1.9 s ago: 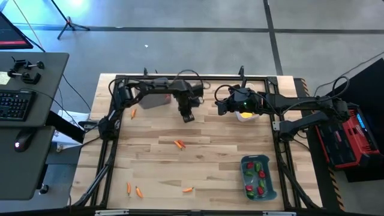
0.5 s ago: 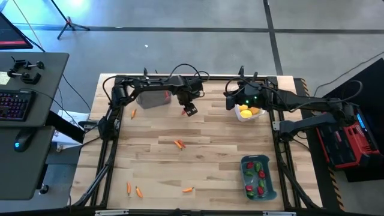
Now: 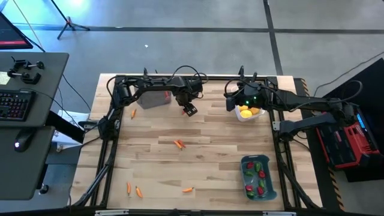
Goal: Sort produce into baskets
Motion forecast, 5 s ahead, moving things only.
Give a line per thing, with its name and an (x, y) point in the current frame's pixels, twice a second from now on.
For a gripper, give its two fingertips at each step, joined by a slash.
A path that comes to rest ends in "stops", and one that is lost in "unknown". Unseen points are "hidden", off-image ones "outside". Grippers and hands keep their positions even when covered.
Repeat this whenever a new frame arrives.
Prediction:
red chili pepper: (184, 112) hidden hidden hidden (142, 99) (144, 97) (145, 97) (145, 97) (145, 97) hidden hidden
orange chili pepper: (178, 145) (178, 145) (178, 145) (178, 145) (178, 145) (178, 145) (178, 145) hidden (164, 136) hidden hidden
robot's left gripper: (184, 106)/(187, 111) (185, 109)/(185, 109) (180, 95)/(180, 95) (152, 92)/(153, 92) (148, 90)/(153, 93) (162, 126)/(163, 130) (174, 141)/(171, 146) (178, 142)/(176, 146) (160, 139)/(160, 139) (154, 106)/(154, 106) (146, 96)/(150, 97)

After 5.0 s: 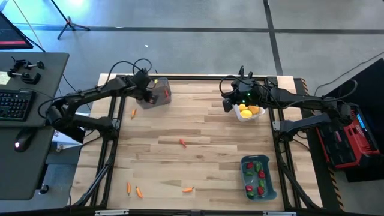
orange chili pepper: (133, 113) (133, 113) hidden hidden hidden hidden hidden hidden (127, 119) hidden hidden
robot's left gripper: (146, 96)/(150, 97) (140, 109)/(141, 110) (132, 112)/(132, 112) (132, 112)/(132, 112) (144, 130)/(144, 130) (136, 119)/(136, 119) (133, 117)/(133, 117) (132, 118)/(132, 118) (133, 127)/(133, 127) (135, 118)/(135, 118) (136, 130)/(136, 130)
robot's right gripper: (222, 95)/(222, 95) (222, 95)/(222, 95) (220, 95)/(220, 95) (215, 103)/(215, 103) (215, 102)/(215, 102) (215, 101)/(215, 101) (214, 101)/(214, 101) (215, 102)/(215, 102) (215, 102)/(215, 102) (214, 103)/(214, 103) (213, 105)/(213, 105)

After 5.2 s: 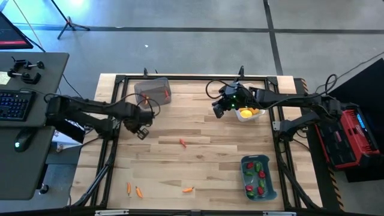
robot's left gripper: (134, 129)/(134, 129) (127, 125)/(127, 125) (129, 118)/(129, 118) (128, 118)/(128, 118) (128, 118)/(128, 118) (124, 122)/(124, 122) (131, 124)/(131, 124) (143, 130)/(143, 130) (160, 136)/(160, 136) (173, 137)/(173, 137) (173, 132)/(173, 132)
robot's right gripper: (213, 105)/(213, 105) (212, 105)/(212, 105) (212, 108)/(212, 108) (213, 108)/(213, 108) (213, 109)/(213, 109) (213, 109)/(213, 109) (213, 109)/(213, 109) (222, 102)/(222, 102) (233, 100)/(233, 100) (235, 101)/(235, 101) (236, 102)/(236, 102)

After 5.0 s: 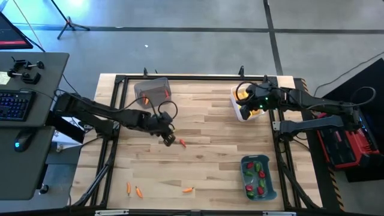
robot's left gripper: (173, 132)/(173, 132) (179, 137)/(180, 144) (178, 137)/(175, 145) (173, 137)/(172, 138) (174, 102)/(174, 103) (164, 80)/(164, 81) (155, 82)/(158, 85) (161, 88)/(165, 92) (168, 107)/(171, 110) (171, 113)/(174, 116) (163, 108)/(165, 113)
robot's right gripper: (236, 102)/(236, 102) (238, 102)/(238, 102) (238, 100)/(238, 100) (238, 100)/(238, 100) (238, 99)/(238, 99) (235, 100)/(235, 100) (234, 98)/(234, 98) (233, 107)/(233, 107) (225, 119)/(225, 119) (215, 129)/(215, 129) (198, 133)/(198, 132)

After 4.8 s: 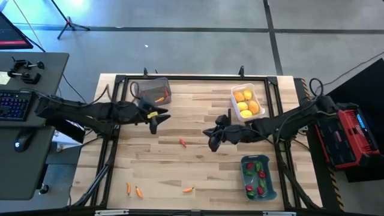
red chili pepper: (182, 143) (182, 143) hidden hidden hidden (196, 121) hidden (161, 96) stops
robot's left gripper: (168, 111)/(170, 116) (156, 109)/(158, 113) (156, 108)/(158, 113) (156, 108)/(158, 113) (157, 107)/(159, 111) (156, 105)/(159, 109) (156, 93)/(157, 97) (156, 93)/(157, 97) (156, 94)/(157, 97) (164, 131)/(165, 135) (140, 178)/(145, 181)
robot's right gripper: (204, 132)/(204, 132) (194, 140)/(196, 136) (179, 145)/(183, 139) (180, 143)/(184, 139) (191, 139)/(192, 139) (208, 130)/(208, 130) (173, 103)/(173, 103) (161, 93)/(164, 91) (173, 106)/(177, 99) (210, 131)/(214, 126) (221, 140)/(225, 135)

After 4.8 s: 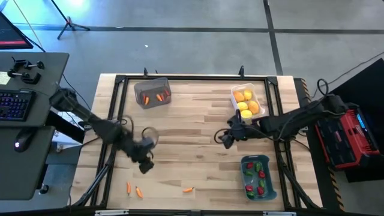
orange chili pepper: (128, 188) hidden hidden hidden hidden hidden (149, 91) stops
robot's left gripper: (148, 163)/(151, 167) (127, 190)/(133, 192) (127, 188)/(133, 189) (133, 172)/(133, 172) (163, 105)/(163, 105) (150, 84)/(153, 86) (152, 123)/(156, 127) (138, 178)/(133, 185) (141, 189)/(135, 195) (142, 189)/(138, 194) (154, 156)/(154, 156)

